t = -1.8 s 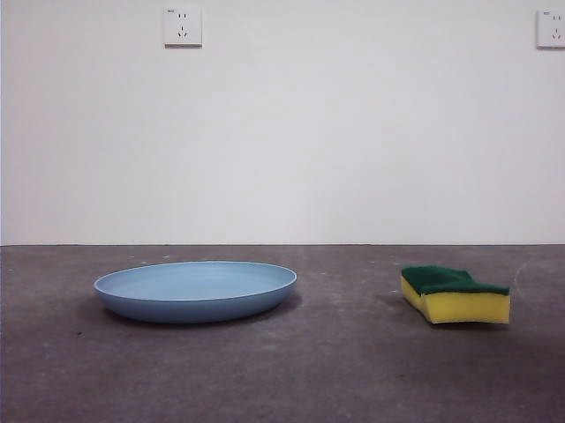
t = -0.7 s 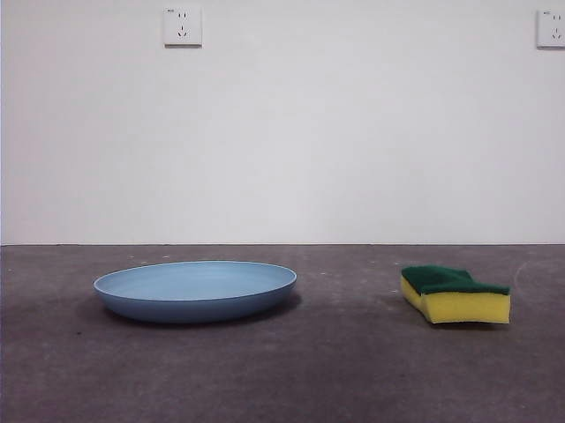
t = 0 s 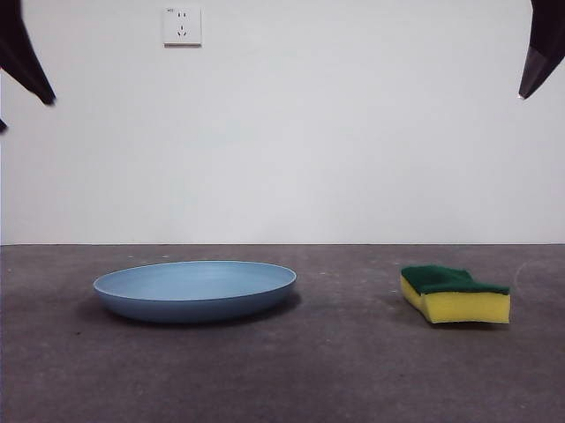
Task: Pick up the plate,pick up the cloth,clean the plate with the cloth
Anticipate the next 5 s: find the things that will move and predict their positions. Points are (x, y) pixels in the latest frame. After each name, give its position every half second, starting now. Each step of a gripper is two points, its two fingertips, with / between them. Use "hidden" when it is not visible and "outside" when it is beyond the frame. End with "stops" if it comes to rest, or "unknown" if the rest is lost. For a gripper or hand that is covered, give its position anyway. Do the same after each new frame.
blue plate: (195, 291) (195, 291) (195, 291) (197, 291) (188, 237) (165, 136) (159, 113) (194, 195) (280, 190) (303, 188) (310, 175)
yellow and green sponge: (455, 295) (455, 295) (455, 295) (455, 295) (455, 295) (455, 296) (451, 299) (407, 199) (296, 166) (375, 188) (307, 151)
left gripper: (4, 130)/(52, 103) (56, 215)/(103, 197) (98, 285)/(143, 275) (110, 288)/(139, 283) (117, 222)/(124, 221) (94, 112)/(101, 111) (86, 89)/(93, 88) (124, 164)/(130, 164) (197, 167)/(204, 167) (214, 162)/(221, 162) (220, 157)/(227, 155)
right gripper: (522, 98)/(563, 118) (517, 94)/(563, 115) (514, 92)/(563, 113) (508, 91)/(563, 111) (462, 137)/(527, 155) (428, 245)/(481, 253) (438, 289)/(465, 289) (403, 187)/(415, 189) (292, 151)/(306, 154) (372, 176)/(384, 177) (309, 141)/(320, 144)

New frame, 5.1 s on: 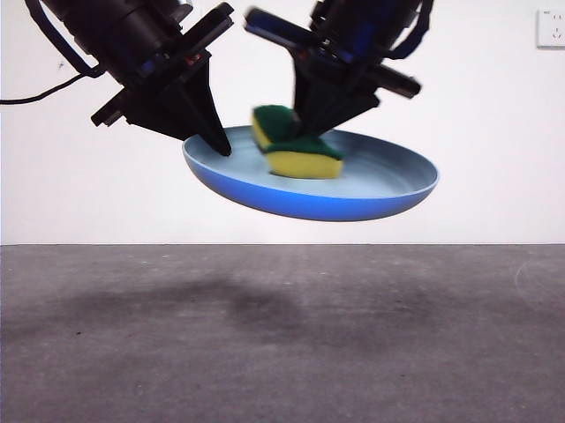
blue plate: (311, 173) (321, 174) (317, 170) (292, 164) (223, 226) (211, 282) (208, 295) stops
yellow and green sponge: (295, 145) (354, 200) (302, 167) (295, 169) (367, 49) (439, 12) (407, 177) (407, 275) (412, 288) stops
left gripper: (221, 156)/(228, 154) (234, 145)/(241, 143) (231, 152)/(238, 150) (208, 148)/(215, 147) (154, 189)/(161, 189) (123, 253)/(156, 258) (109, 122)/(161, 112) (78, 36)/(134, 15) (74, 25)/(120, 8) (77, 26)/(116, 11) outside
right gripper: (298, 136)/(309, 138) (354, 184)/(368, 185) (300, 156)/(313, 158) (296, 161)/(310, 164) (365, 36)/(378, 39) outside (395, 211)/(406, 212) (392, 268)/(433, 266) (401, 159)/(442, 165) (408, 74)/(444, 85) (547, 75)/(563, 93)

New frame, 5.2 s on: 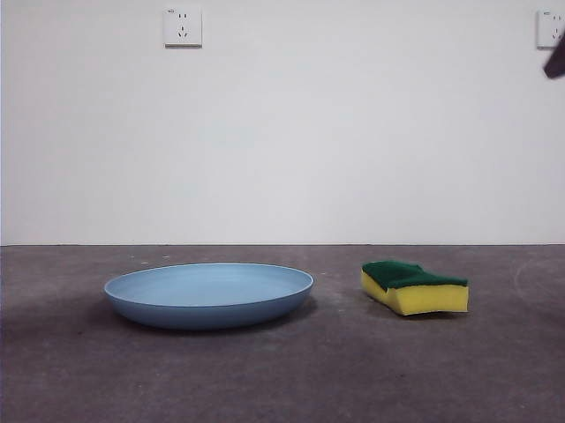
right gripper: (547, 75)/(563, 93) (551, 69)/(563, 87) (552, 70)/(563, 88) (552, 70)/(563, 88) (552, 70)/(563, 88) (552, 70)/(563, 88) (554, 69)/(563, 88) (563, 69)/(563, 88) outside outside outside

